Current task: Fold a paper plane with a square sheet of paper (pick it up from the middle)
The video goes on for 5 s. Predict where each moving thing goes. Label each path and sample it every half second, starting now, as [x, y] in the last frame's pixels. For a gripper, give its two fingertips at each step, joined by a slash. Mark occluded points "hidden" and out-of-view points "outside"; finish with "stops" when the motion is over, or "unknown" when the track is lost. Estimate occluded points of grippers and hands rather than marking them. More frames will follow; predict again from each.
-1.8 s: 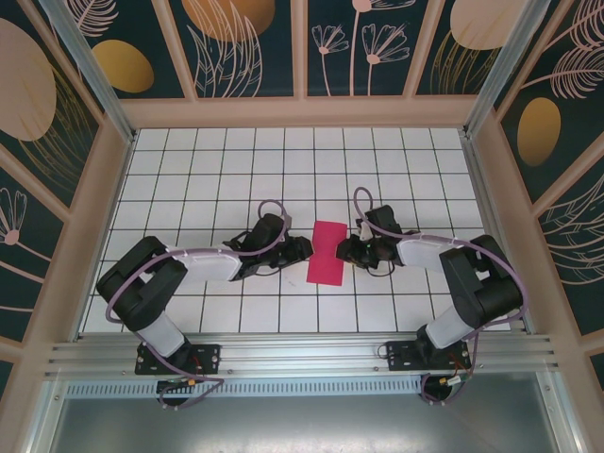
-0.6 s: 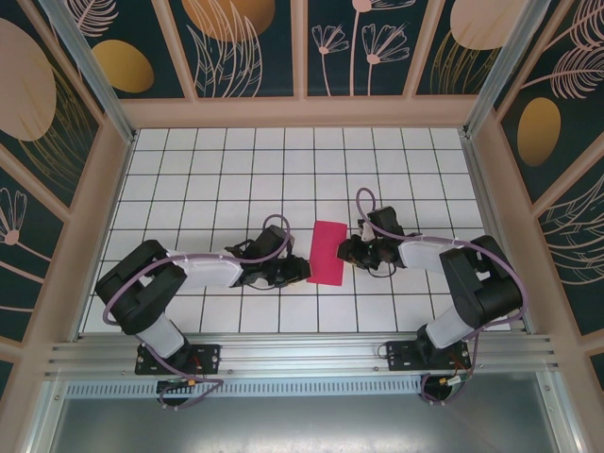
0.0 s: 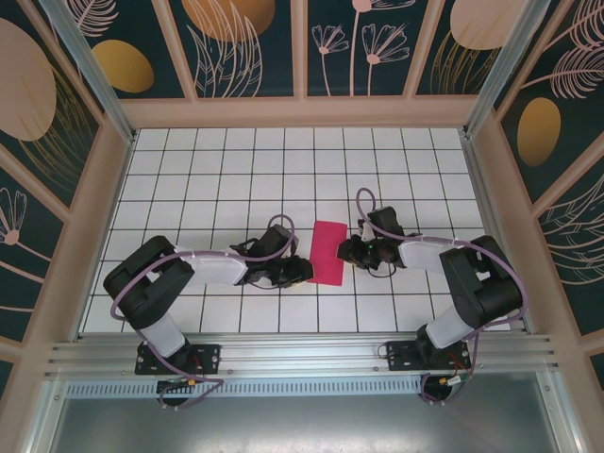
red folded paper sheet: [327, 253] [327, 253] [328, 251] [323, 246] [317, 242] [315, 242] [315, 243] stops
robot's left gripper: [304, 279]/[312, 276] [308, 278]/[315, 276] [312, 274]/[314, 273] [311, 262]/[312, 262] [310, 258]/[311, 258] [310, 258]/[310, 258] [309, 259]/[311, 258] [297, 251]/[306, 244] [298, 253]/[308, 245] [301, 252]/[307, 247] [304, 247]/[308, 244]
robot's right gripper: [338, 255]/[345, 259] [338, 255]/[345, 258] [338, 255]/[345, 258] [335, 250]/[347, 250] [317, 274]/[327, 264] [313, 268]/[321, 257] [313, 261]/[317, 256] [315, 259]/[316, 259] [315, 259]/[315, 259] [314, 264]/[316, 261] [307, 260]/[310, 255]

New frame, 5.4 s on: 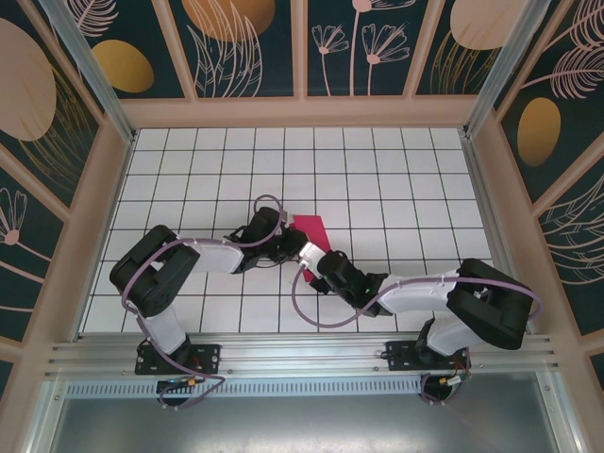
robot's left gripper: [304, 246]/[309, 243] [284, 237]/[295, 230] [266, 246]/[272, 241] [285, 263]/[287, 262] [297, 267]/[298, 267] [296, 268]/[297, 268] [297, 267]/[299, 266] [299, 264]/[300, 264] [299, 263]/[300, 262] [299, 262]/[300, 261] [291, 252]/[304, 247]
robot's right gripper: [312, 261]/[313, 259] [303, 251]/[303, 250] [295, 252]/[295, 252] [305, 256]/[305, 256] [303, 252]/[303, 252] [308, 248]/[308, 248] [317, 250]/[317, 250] [316, 243]/[316, 243] stops

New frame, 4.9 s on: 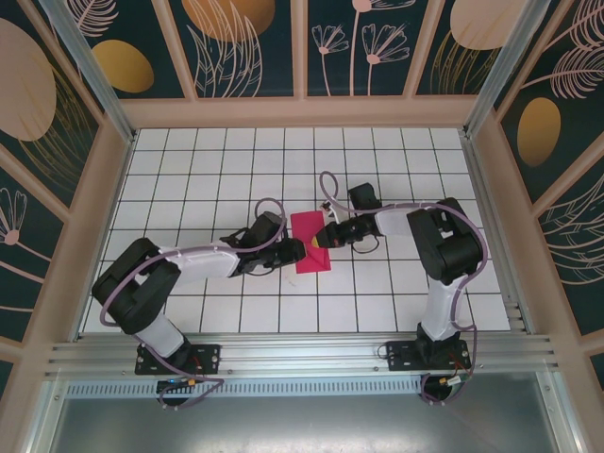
red folded paper sheet: [311, 242] [312, 243] [312, 245] [314, 244] [315, 243] [315, 243] [311, 245] [307, 248] [303, 251] stops
robot's left gripper: [292, 256]/[302, 253] [291, 247]/[299, 235] [302, 245]/[306, 237] [308, 240]/[309, 239] [310, 239]/[310, 238] [310, 239]/[310, 238] [308, 241]/[311, 236] [278, 233]/[285, 225] [275, 258]/[277, 256] [285, 270]/[286, 269] [286, 267]/[287, 267]
robot's right gripper: [313, 243]/[313, 243] [312, 249]/[312, 249] [311, 252]/[311, 252] [312, 250]/[316, 245] [314, 263]/[323, 248] [317, 264]/[324, 251] [320, 256]/[320, 256] [301, 260]/[301, 260] [295, 259]/[295, 259] [296, 261]/[296, 261] [305, 259]/[305, 259]

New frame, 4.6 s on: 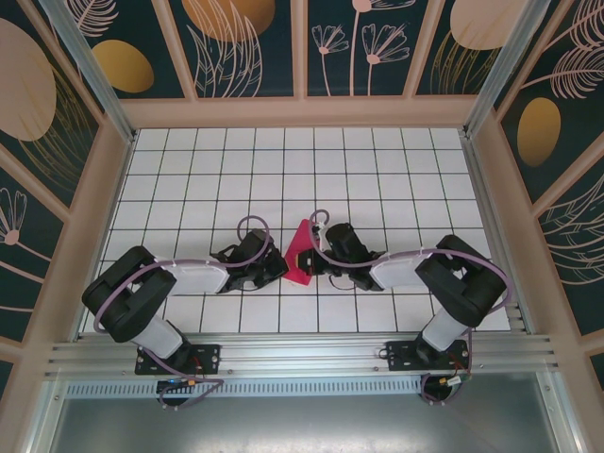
robot's left gripper: [285, 269]/[286, 269] [287, 267]/[288, 267] [287, 267]/[288, 266] [287, 267]/[288, 266] [287, 267]/[288, 266] [282, 266]/[288, 263] [296, 249]/[297, 249] [300, 250]/[301, 249] [299, 253]/[300, 252] [296, 246]/[297, 244] [295, 244]/[297, 243]
robot's right gripper: [297, 260]/[297, 260] [306, 259]/[306, 259] stops

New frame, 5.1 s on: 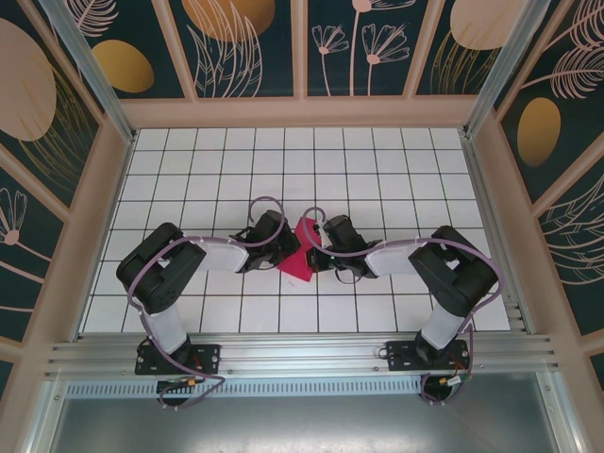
robot's right gripper: [308, 258]/[309, 258] [308, 258]/[308, 258] [307, 258]/[308, 258] [307, 256]/[315, 255] [306, 260]/[306, 259] [300, 267]/[300, 267] [300, 273]/[301, 273] [300, 274]/[301, 274] [305, 277]/[305, 277] stops

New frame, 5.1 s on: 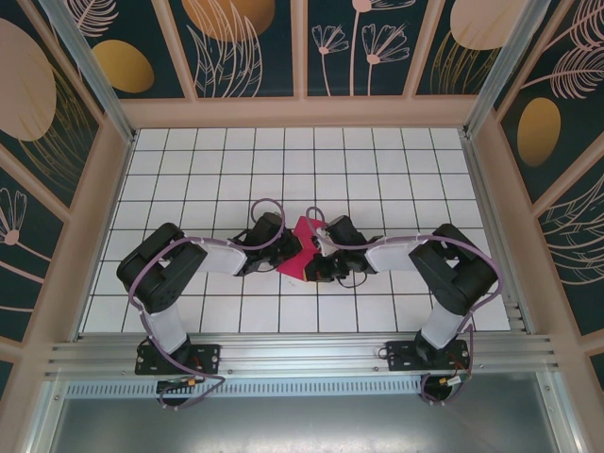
robot's left gripper: [298, 247]/[299, 246] [298, 247]/[299, 246] [298, 247]/[299, 246] [298, 247]/[299, 246] [298, 247]/[302, 245] [301, 246]/[303, 245] [303, 259]/[305, 257] [298, 252]/[301, 250] [292, 243]/[296, 241] [292, 240]/[295, 238] [289, 226]/[292, 225]

